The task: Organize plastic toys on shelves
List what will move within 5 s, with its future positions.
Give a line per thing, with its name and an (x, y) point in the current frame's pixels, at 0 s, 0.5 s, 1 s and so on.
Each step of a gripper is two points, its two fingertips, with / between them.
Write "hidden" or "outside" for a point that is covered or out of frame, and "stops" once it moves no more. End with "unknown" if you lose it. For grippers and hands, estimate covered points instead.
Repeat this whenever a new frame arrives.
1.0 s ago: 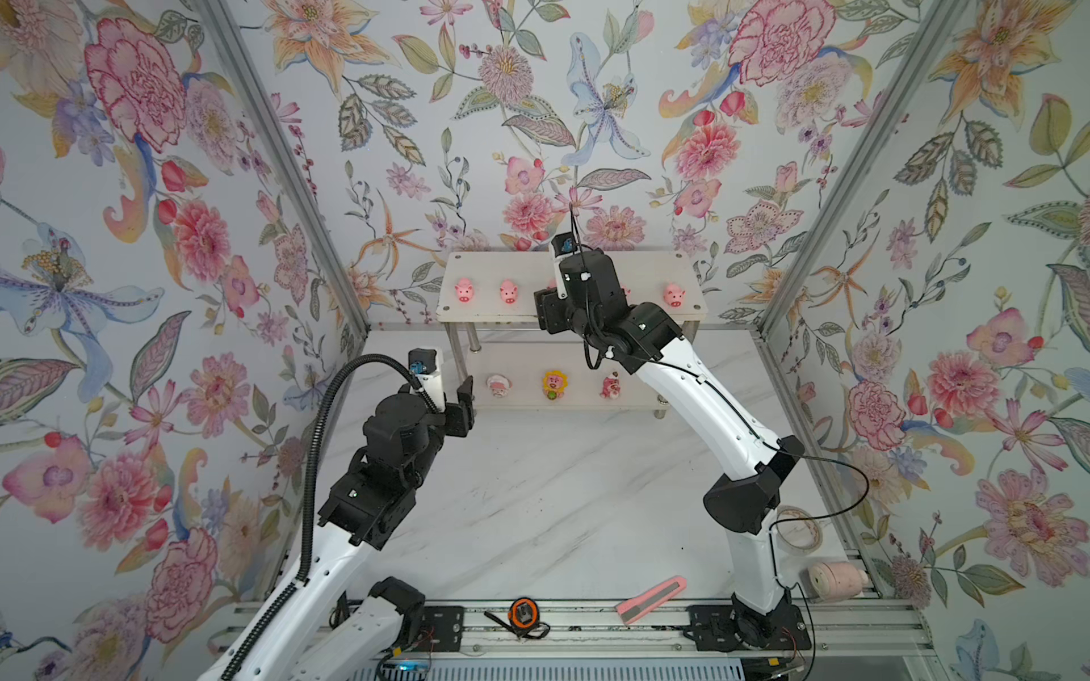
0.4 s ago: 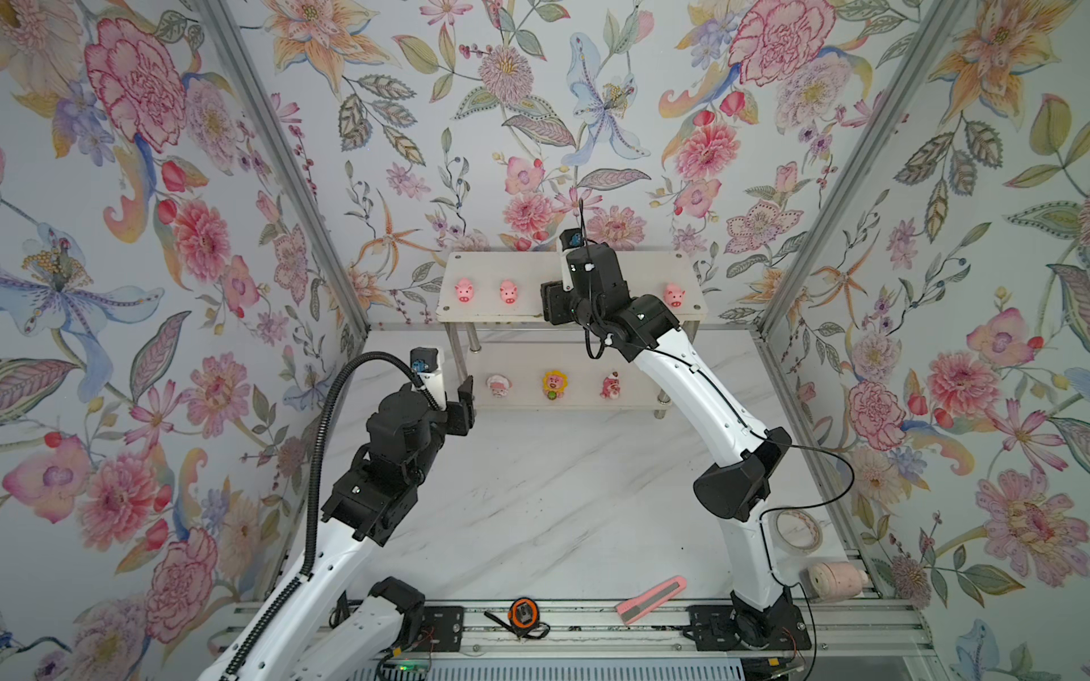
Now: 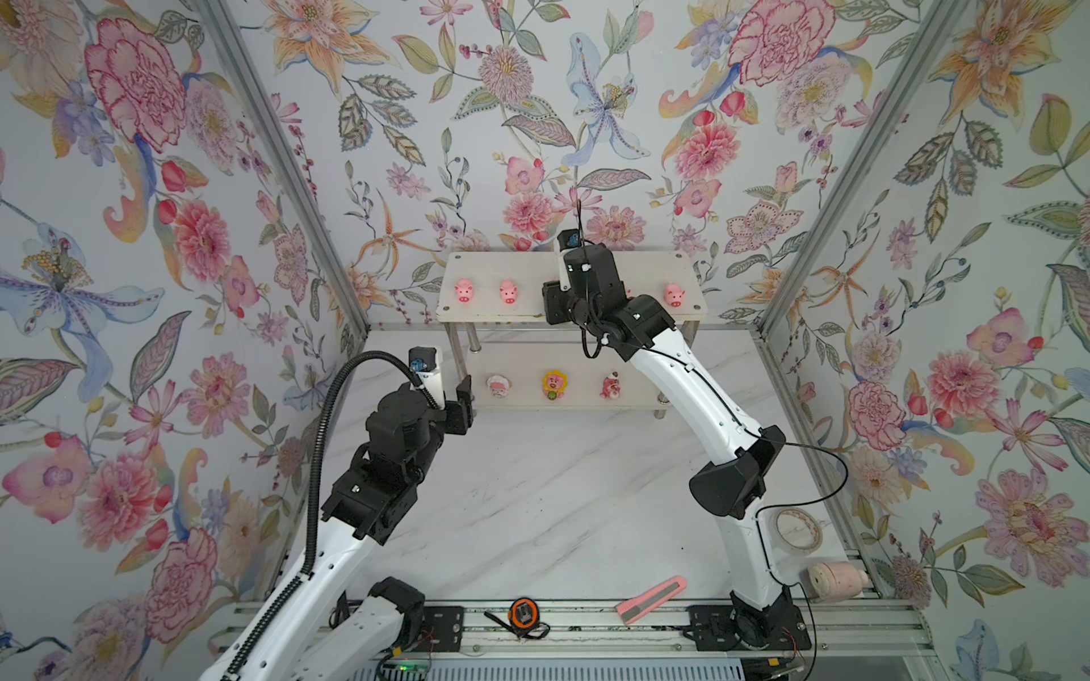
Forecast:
robot's left gripper: (434, 375)/(469, 378) (433, 374)/(467, 377) (433, 374)/(467, 376) (433, 374)/(468, 376) (433, 374)/(468, 376) (433, 374)/(467, 376) (434, 374)/(468, 376) (435, 374)/(469, 376) (434, 374)/(469, 376) (415, 386)/(467, 385) (404, 430)/(452, 426)
robot's right gripper: (543, 290)/(563, 287) (548, 290)/(559, 288) (554, 290)/(565, 289) (562, 290)/(573, 289) (567, 289)/(579, 288) (555, 291)/(567, 289) (557, 289)/(572, 288) (550, 292)/(574, 290) (546, 293)/(576, 289) (587, 324)/(639, 309) (680, 398)/(729, 396)

